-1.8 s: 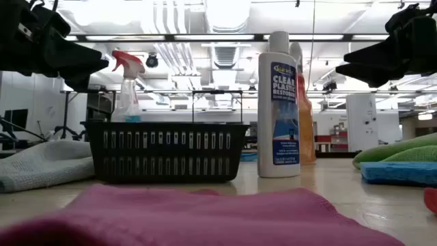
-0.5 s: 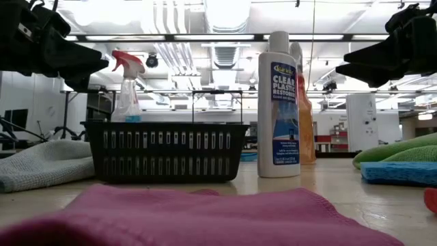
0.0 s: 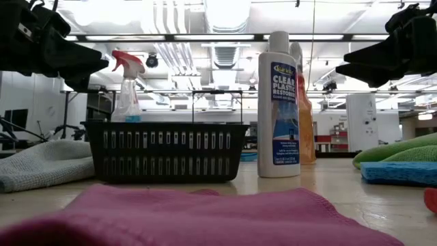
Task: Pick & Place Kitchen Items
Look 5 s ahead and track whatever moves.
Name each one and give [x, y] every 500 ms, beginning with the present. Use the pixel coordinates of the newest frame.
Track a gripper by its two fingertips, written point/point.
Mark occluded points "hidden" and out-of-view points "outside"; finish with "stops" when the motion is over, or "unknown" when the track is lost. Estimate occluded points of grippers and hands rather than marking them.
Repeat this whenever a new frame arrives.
robot's left gripper: [108, 64]/[100, 57] [108, 64]/[100, 57] [108, 64]/[100, 57] [108, 64]/[100, 57] [108, 64]/[101, 57] [108, 64]/[101, 57] [110, 66]/[105, 59] [114, 70]/[106, 56] [115, 48]/[103, 23] [123, 13]/outside [135, 9]/outside
robot's right gripper: [342, 60]/[335, 71] [342, 60]/[335, 71] [342, 60]/[335, 71] [342, 60]/[335, 71] [342, 59]/[335, 70] [340, 49]/[334, 62] [341, 50]/[334, 64] [330, 40]/[318, 57] [312, 39]/[301, 54] [312, 8]/[298, 27] [334, 21]/[316, 40]

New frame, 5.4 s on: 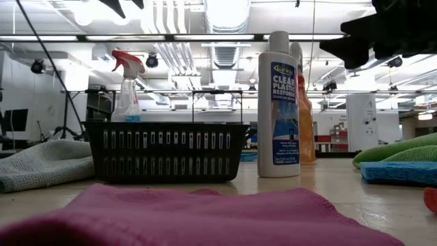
clear Windex spray bottle with red trigger: [127, 107] [127, 107] [127, 107] [127, 107] [125, 107] [122, 102] [129, 91] [151, 80] [164, 82] [175, 88] [182, 95]
robot's left gripper: [126, 21]/[143, 14] [118, 43]/[137, 42] [121, 63]/[140, 61] [124, 68]/[140, 67] [128, 68]/[135, 68] [120, 65]/[125, 65] [128, 44]/[130, 44] [150, 35]/[149, 35] [164, 41]/[162, 42] [173, 36]/[169, 35] [181, 59]/[177, 59]
robot's right gripper: [339, 29]/[319, 46] [339, 33]/[319, 50] [339, 36]/[319, 54] [338, 37]/[318, 55] [338, 37]/[318, 55] [338, 38]/[318, 56] [337, 39]/[318, 56] [336, 37]/[316, 54] [332, 40]/[313, 57] stops

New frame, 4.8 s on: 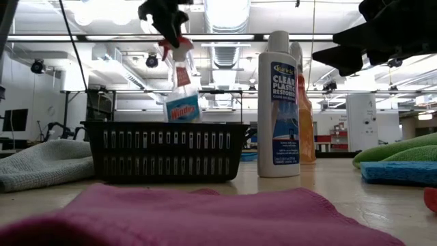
clear Windex spray bottle with red trigger: [182, 91] [182, 100] [183, 108] [185, 110] stops
robot's left gripper: [180, 49]/[176, 49] [183, 66]/[179, 66] [187, 69]/[183, 69] [189, 69]/[185, 70] [187, 66]/[184, 67] [185, 52]/[183, 53] [195, 31]/[193, 25] [168, 36]/[167, 29] [146, 50]/[145, 44] [135, 63]/[135, 59] [132, 67]/[132, 63]
robot's right gripper: [332, 41]/[313, 57] [334, 39]/[313, 57] [336, 38]/[314, 56] [336, 38]/[314, 56] [336, 38]/[314, 56] [336, 38]/[314, 56] [332, 22]/[311, 41] [328, 11]/[307, 31] [303, 9]/[281, 32] [295, 7]/[268, 37] [295, 17]/[266, 48]

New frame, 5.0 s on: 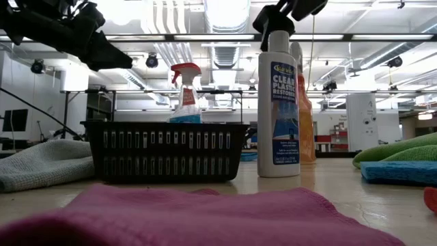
white plastic restorer bottle: [279, 107] [279, 107] [279, 107] [279, 107] [284, 107] [252, 67] [206, 12] [163, 27] [181, 64] [179, 103] [182, 119]
black slotted plastic basket: [165, 152] [165, 152] [165, 152] [165, 152] [165, 152] [157, 152] [138, 152] stops
robot's left gripper: [132, 67]/[132, 63] [132, 67]/[132, 63] [132, 67]/[132, 63] [132, 67]/[132, 63] [132, 67]/[132, 63] [132, 67]/[132, 63] [132, 67]/[132, 63] [129, 67]/[129, 63] [124, 58]/[124, 53] stops
robot's right gripper: [295, 17]/[266, 48] [292, 25]/[264, 54] [288, 34]/[267, 55] [282, 40]/[270, 52] [280, 40]/[273, 48] [261, 7]/[254, 16] outside outside [188, 21]/[189, 25] [173, 65]/[176, 67] [174, 87]/[177, 88]

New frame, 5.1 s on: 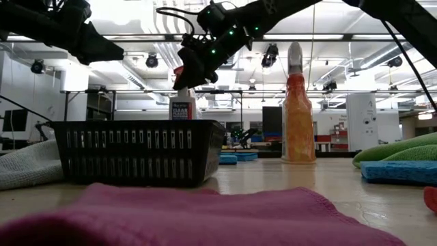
robot's left gripper: [124, 59]/[124, 54] [124, 59]/[124, 54] [124, 59]/[124, 54] [125, 57]/[124, 52] [126, 53]/[123, 46] stops
robot's right gripper: [175, 87]/[178, 88] [174, 87]/[179, 89] [163, 66]/[170, 70] outside/[141, 4] outside outside/[243, 9] [283, 23]/[293, 30] [290, 44]/[303, 49] [283, 49]/[297, 54] [281, 54]/[295, 60] [285, 58]/[292, 61]

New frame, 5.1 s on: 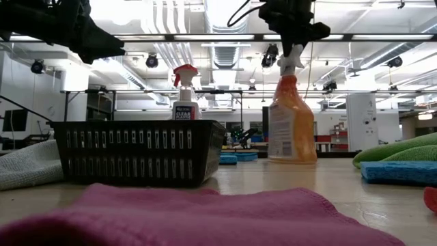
orange spray bottle: [291, 107] [274, 91] [257, 75] [240, 59] [204, 59] [183, 68] [182, 88] [185, 103] stops
robot's right gripper: [286, 58]/[292, 61] [290, 55]/[294, 57] [289, 34]/[292, 37] [266, 8]/[268, 12] [238, 6]/[240, 10] [216, 19]/[217, 23] [208, 45]/[209, 48] [211, 53]/[212, 55] [210, 39]/[213, 48] outside outside

